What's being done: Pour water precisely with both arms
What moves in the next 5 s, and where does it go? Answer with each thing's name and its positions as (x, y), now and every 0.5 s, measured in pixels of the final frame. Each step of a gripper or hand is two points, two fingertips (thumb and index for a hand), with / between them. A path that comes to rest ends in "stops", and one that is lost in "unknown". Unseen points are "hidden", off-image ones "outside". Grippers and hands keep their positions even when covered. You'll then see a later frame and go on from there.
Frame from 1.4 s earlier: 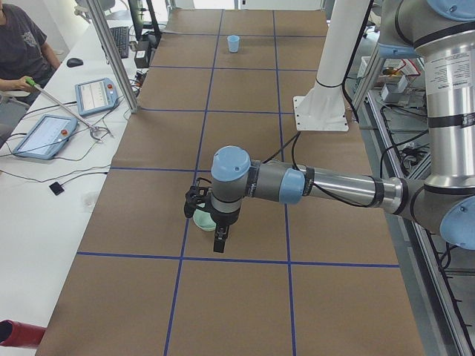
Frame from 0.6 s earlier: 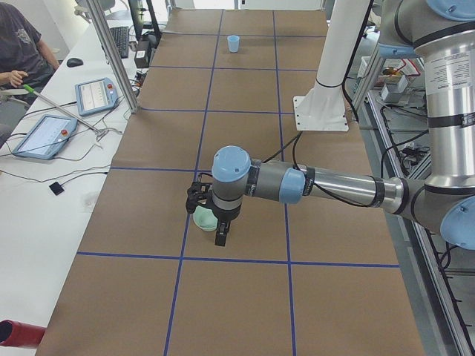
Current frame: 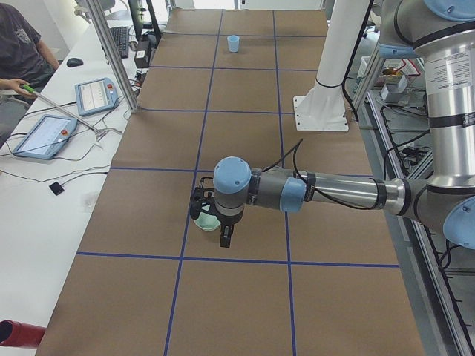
light green bowl: (207, 219) (207, 219) (207, 219) (207, 218) (207, 216) (208, 213) (212, 176) (218, 126) (227, 109) stops
hand on the left: (29, 85)/(32, 91) (37, 82)/(40, 87) (44, 80)/(49, 83) (50, 74)/(54, 76) (53, 62)/(58, 66) (57, 51)/(61, 55) (57, 48)/(62, 53) (57, 48)/(61, 53) (56, 47)/(61, 53) (54, 40)/(58, 45) (51, 30)/(54, 35)
robot's left gripper: (225, 241)/(229, 215) (209, 235)/(216, 214) (204, 239)/(208, 216) (207, 236)/(212, 215) (209, 240)/(214, 220) (209, 231)/(210, 223) (203, 197)/(203, 196) (216, 137)/(216, 136) (232, 115)/(232, 115) stops

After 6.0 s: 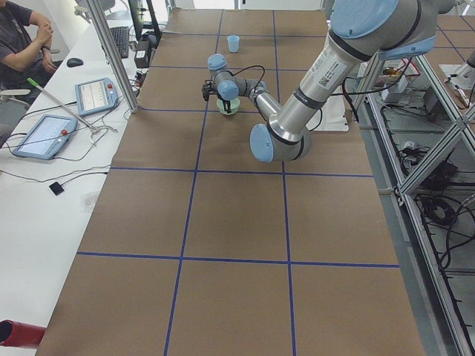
hand on the left: (49, 24)/(52, 30) (50, 27)/(53, 33) (51, 30)/(55, 36) (53, 33)/(56, 38) (60, 43)/(64, 46) (67, 53)/(73, 54) (73, 62)/(80, 60) stops
hand on the right: (46, 68)/(52, 73) (48, 68)/(53, 72) (49, 68)/(54, 72) (51, 68)/(55, 72) (56, 65)/(60, 69) (61, 62)/(65, 66) (65, 59)/(70, 64) stops
robot's left gripper: (230, 112)/(230, 112) (230, 116)/(230, 109) (227, 108)/(226, 96) (227, 109)/(226, 97) (227, 112)/(226, 100) stops
robot's right gripper: (244, 4)/outside (244, 4)/outside (245, 5)/(243, 0) (248, 17)/(242, 13) (247, 27)/(240, 22) (246, 35)/(238, 30) (242, 40)/(234, 35) (241, 44)/(234, 39) (239, 45)/(232, 40) stops

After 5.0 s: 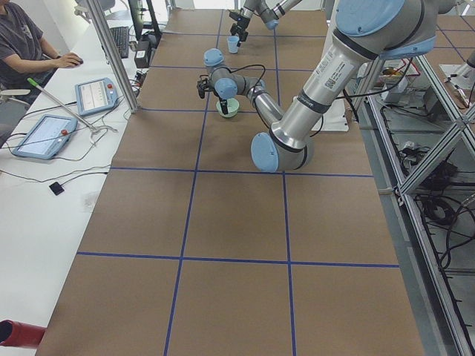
light blue cup: (233, 44) (233, 44) (233, 44) (232, 44) (229, 46) (225, 49) (223, 56) (226, 69) (230, 76) (232, 80) (230, 82)
robot's left gripper: (226, 114)/(225, 101) (226, 114)/(225, 102) (226, 114)/(225, 101) (226, 114)/(225, 101) (226, 113)/(225, 101) (224, 114)/(222, 101) (221, 130)/(221, 116) (218, 146)/(218, 132) (218, 155)/(219, 140) stops
robot's right gripper: (238, 47)/(231, 41) (239, 48)/(232, 43) (237, 48)/(230, 43) (236, 48)/(229, 43) (234, 48)/(228, 44) (228, 49)/(223, 45) (225, 61)/(220, 56) (230, 75)/(224, 69) (235, 82)/(229, 74) (237, 90)/(229, 82) (235, 90)/(226, 83)

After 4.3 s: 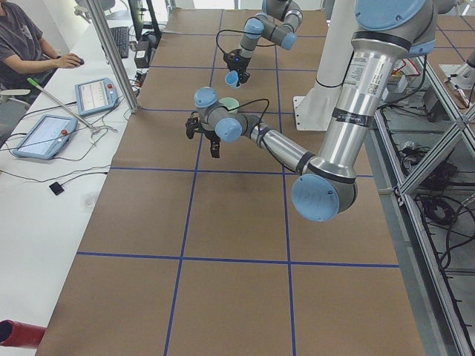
light blue cup: (232, 79) (231, 81) (229, 83) (228, 85) (226, 83) (224, 81) (222, 80) (221, 81) (220, 77) (221, 59) (226, 43)
hand on the left: (73, 63)/(82, 61) (73, 63)/(82, 61) (73, 63)/(82, 61) (73, 63)/(82, 61) (63, 70)/(69, 70) (53, 77)/(56, 80) (47, 81)/(49, 86) stops
robot's left gripper: (217, 157)/(219, 142) (217, 157)/(218, 143) (218, 159)/(219, 144) (219, 160)/(220, 145) stops
robot's right gripper: (238, 86)/(231, 78) (236, 91)/(227, 83) (234, 88)/(224, 81) (233, 87)/(223, 81) (232, 85)/(221, 81) (229, 82)/(219, 81) (228, 79)/(218, 80) (227, 79)/(217, 81) (225, 83)/(214, 79) (226, 66)/(218, 58) (230, 44)/(226, 37)

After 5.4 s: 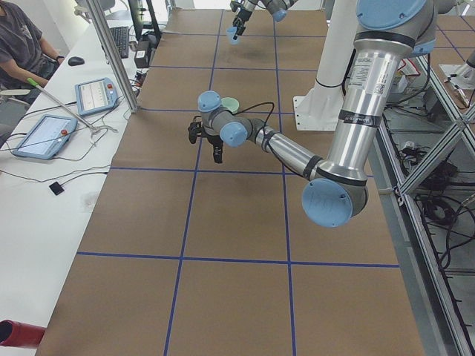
light green bowl: (228, 108) (228, 108) (228, 108) (228, 108) (228, 108) (228, 108) (228, 108) (228, 108) (228, 108) (228, 109) (229, 121)
light blue cup: (233, 35) (235, 38) (237, 41) (238, 43) stops
robot's left gripper: (220, 162)/(221, 147) (220, 162)/(221, 147) (220, 162)/(221, 147) (220, 161)/(221, 146) (221, 161)/(222, 146) (221, 160)/(222, 145) (222, 150)/(222, 135) (228, 127)/(227, 114) (231, 117)/(229, 106) (231, 117)/(230, 107) (228, 112)/(228, 112)
robot's right gripper: (234, 39)/(232, 34) (233, 39)/(232, 34) (237, 46)/(236, 41) (239, 46)/(238, 41) (239, 47)/(238, 42) (240, 47)/(239, 42) (241, 47)/(240, 40) (241, 45)/(240, 38) (237, 37)/(235, 31) (233, 29)/(232, 24) (230, 22)/(229, 17)

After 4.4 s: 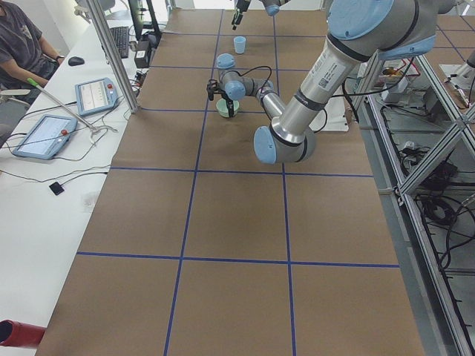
light green bowl: (228, 108) (229, 120) (230, 132) (233, 170) (234, 200) (233, 206) (232, 212) stops
robot's left gripper: (231, 117)/(230, 106) (229, 112)/(229, 112) (228, 132)/(228, 132) (232, 187)/(232, 186) (230, 212)/(230, 212) (224, 224)/(227, 218) (210, 226)/(217, 204) (208, 232)/(214, 208) (210, 239)/(214, 214) (214, 244)/(217, 218) (214, 243)/(218, 217)
robot's right gripper: (234, 30)/(233, 25) (230, 23)/(229, 18) (232, 17)/(231, 13) (233, 16)/(231, 11) (233, 15)/(231, 11) (233, 16)/(231, 11) (235, 17)/(233, 12) (235, 16)/(234, 11) (238, 16)/(236, 11) (237, 15)/(235, 10) (234, 13)/(232, 7)

